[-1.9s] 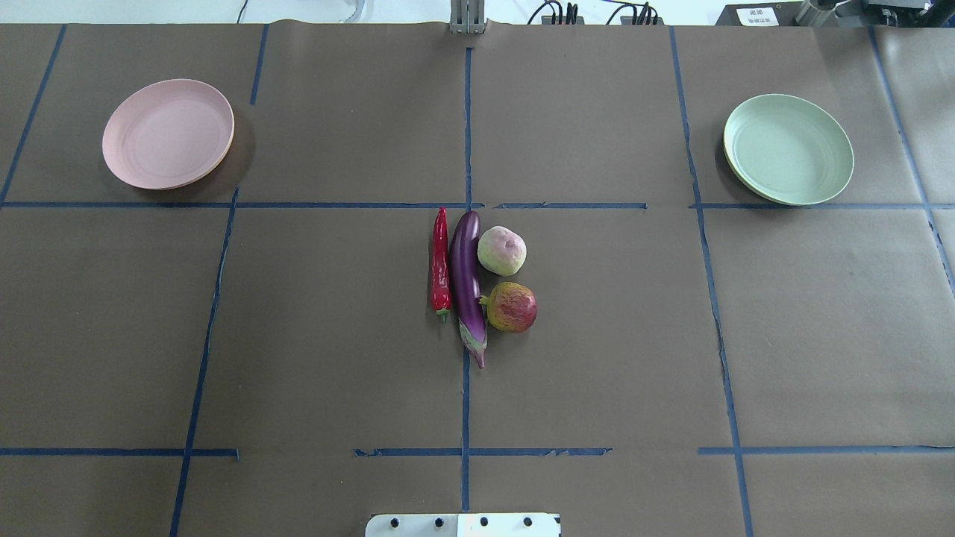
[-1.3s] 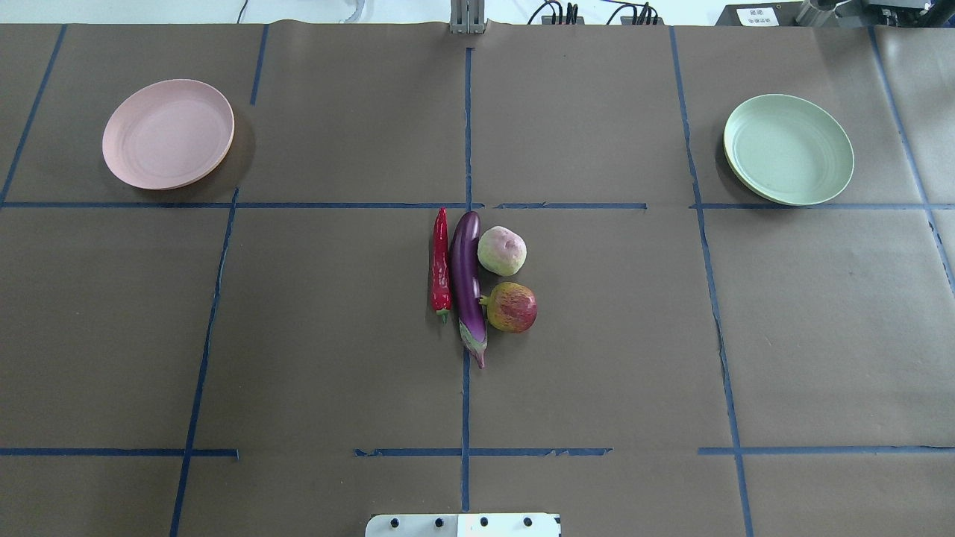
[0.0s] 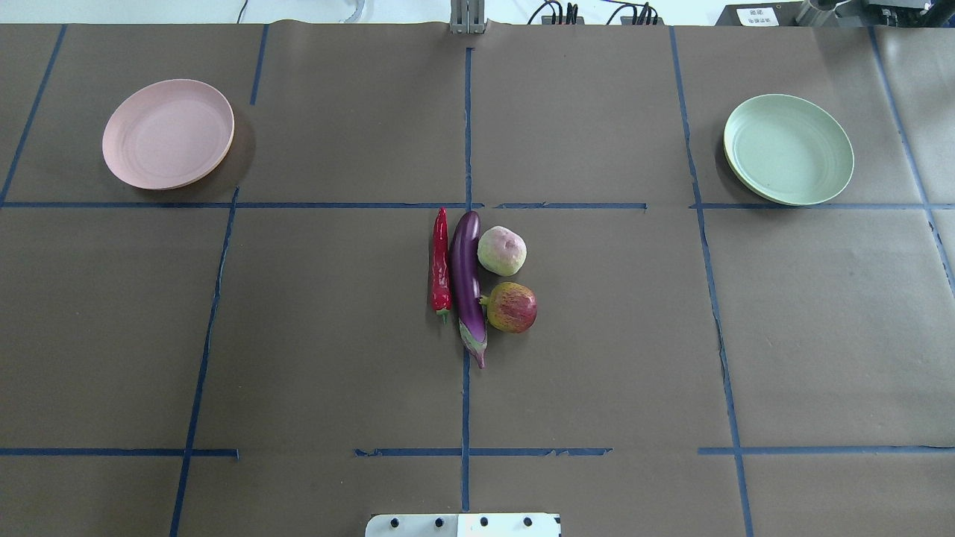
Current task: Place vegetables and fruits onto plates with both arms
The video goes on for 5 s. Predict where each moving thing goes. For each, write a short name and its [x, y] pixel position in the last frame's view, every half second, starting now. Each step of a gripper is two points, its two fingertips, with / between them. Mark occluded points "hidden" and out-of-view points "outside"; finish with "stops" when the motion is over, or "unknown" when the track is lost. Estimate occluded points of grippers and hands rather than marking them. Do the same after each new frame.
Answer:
red-green pomegranate: [510, 307] [510, 307] [510, 307] [510, 307] [510, 307] [510, 307] [509, 307] [527, 293] [575, 254] [623, 215] [694, 179]
robot's left gripper: outside outside outside outside outside outside outside outside outside outside/[6, 262] [220, 279]/[281, 274]
robot's right gripper: outside outside [954, 220]/outside [786, 203]/[844, 200] [573, 255]/[636, 258] [482, 275]/[538, 292] [482, 289]/[535, 308] [489, 296]/[540, 314] [500, 281]/[546, 299] [578, 216]/[627, 230] [726, 132]/[779, 129]

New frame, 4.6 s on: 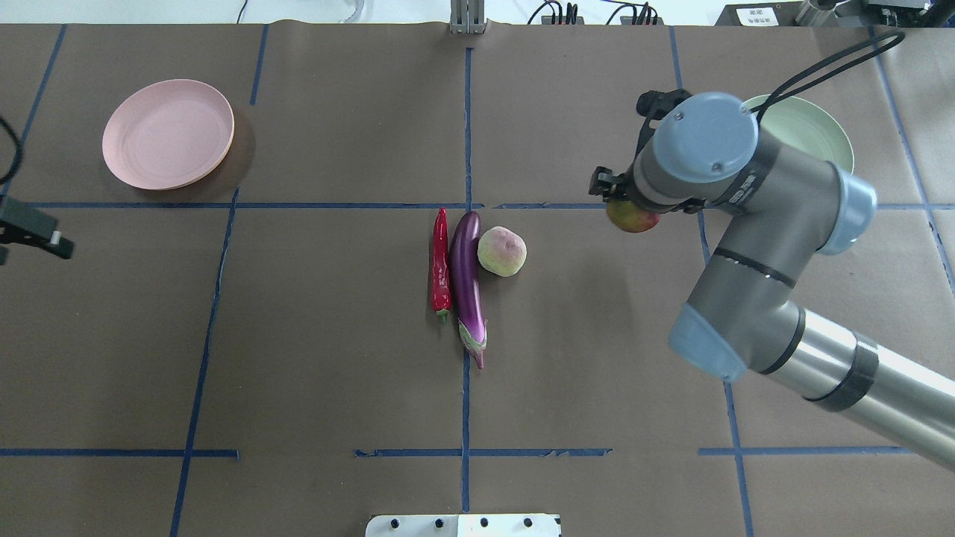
red-green pomegranate: [633, 207] [710, 171] [788, 135] [815, 124] [821, 125] [820, 126] [816, 120] stops
purple eggplant: [467, 285] [467, 285] [467, 285] [467, 285] [467, 285] [474, 275] [368, 185] [278, 146] [189, 109] [161, 97] [163, 97]
red chili pepper: [440, 265] [440, 265] [440, 265] [440, 265] [440, 265] [413, 277] stops
robot's left gripper: [2, 259]/[63, 254] [268, 288]/[328, 282] [389, 317]/[447, 312] [436, 320]/[493, 316] [446, 330]/[496, 325] [471, 318]/[492, 314] [385, 229]/[403, 219] [229, 142]/[244, 134] [150, 121]/[169, 114] [127, 121]/[179, 102] [168, 118]/[218, 97]
robot's right gripper: [608, 197]/[659, 206] [749, 122]/[803, 117] [784, 122]/[833, 114] [770, 113]/[825, 103] [756, 119]/[808, 114] [698, 136]/[749, 142] [578, 173]/[628, 191] [497, 217]/[548, 239] [468, 239]/[521, 259] [477, 241]/[527, 260] [483, 247]/[528, 263]

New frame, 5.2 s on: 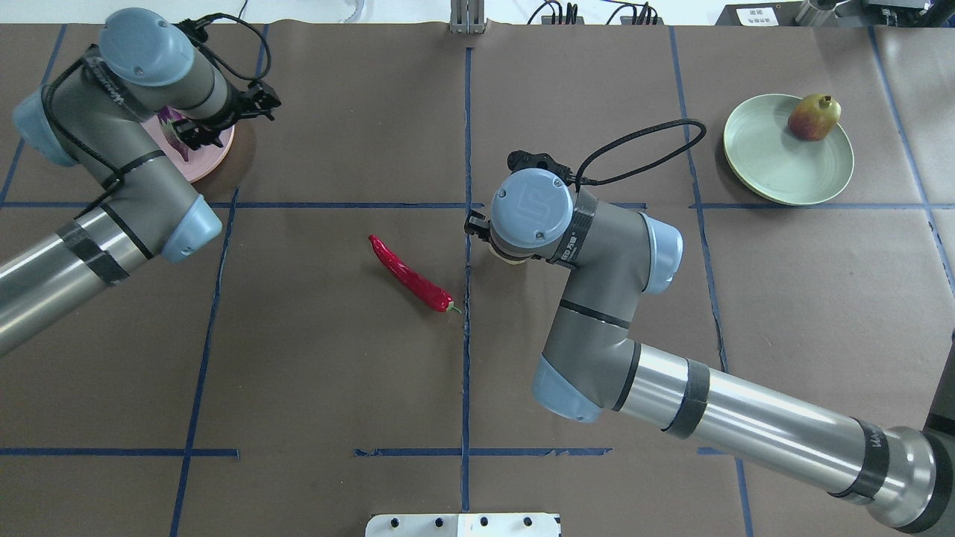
pale peach: [510, 240] [615, 160] [693, 123] [756, 111] [773, 115] [773, 120] [772, 113] stops
red chili pepper: [413, 277] [413, 277] [413, 277] [416, 276] [416, 249] [340, 178] [235, 131] [202, 115] stops
robot's left gripper: [220, 140]/[267, 117] [353, 235]/[390, 198] [382, 285]/[415, 245] [397, 278]/[413, 258] [387, 211]/[395, 201] [260, 135]/[271, 126] [162, 102]/[174, 96] [151, 100]/[194, 78] [140, 129]/[191, 104] [2, 201]/[64, 203] outside
robot's right gripper: [490, 236]/[533, 251] [585, 160]/[632, 169] [683, 121]/[733, 120] [739, 115]/[789, 111] [753, 129]/[804, 125] [738, 146]/[794, 143] [725, 157]/[781, 159] [729, 167]/[786, 172] [809, 168]/[876, 180] outside outside

